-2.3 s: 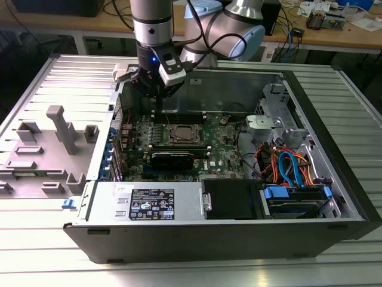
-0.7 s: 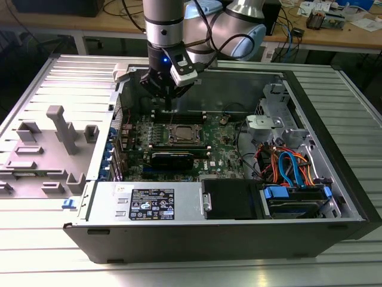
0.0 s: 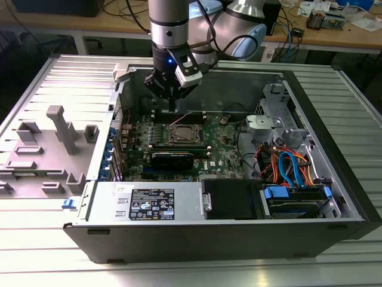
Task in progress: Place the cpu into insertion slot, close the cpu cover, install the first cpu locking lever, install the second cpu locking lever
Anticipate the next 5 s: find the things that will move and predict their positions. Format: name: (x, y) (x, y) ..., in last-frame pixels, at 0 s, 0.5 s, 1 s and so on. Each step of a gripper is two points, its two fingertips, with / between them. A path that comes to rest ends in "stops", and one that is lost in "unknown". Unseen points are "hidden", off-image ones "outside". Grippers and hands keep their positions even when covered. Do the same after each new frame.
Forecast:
gripper: (173, 109)/(172, 109) (173, 109)/(173, 109) (173, 110)/(173, 110) (173, 112)/(173, 112) (174, 114)/(173, 114) (174, 115)/(174, 115) (175, 116)/(175, 116) (176, 117)/(176, 117) stops

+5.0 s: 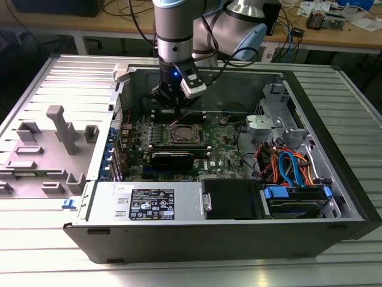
gripper: (178, 118)/(178, 118) (178, 118)/(178, 118) (181, 118)/(181, 118) (184, 118)/(184, 119) (186, 119)/(186, 119) (188, 119)/(188, 119) stops

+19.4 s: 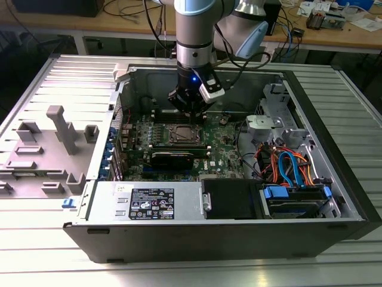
gripper: (193, 122)/(192, 122) (193, 123)/(192, 123) (193, 123)/(192, 123) (193, 124)/(192, 124) (193, 126)/(193, 126) (193, 127)/(193, 127) (193, 125)/(193, 125) (193, 127)/(193, 127) (193, 129)/(193, 129) stops

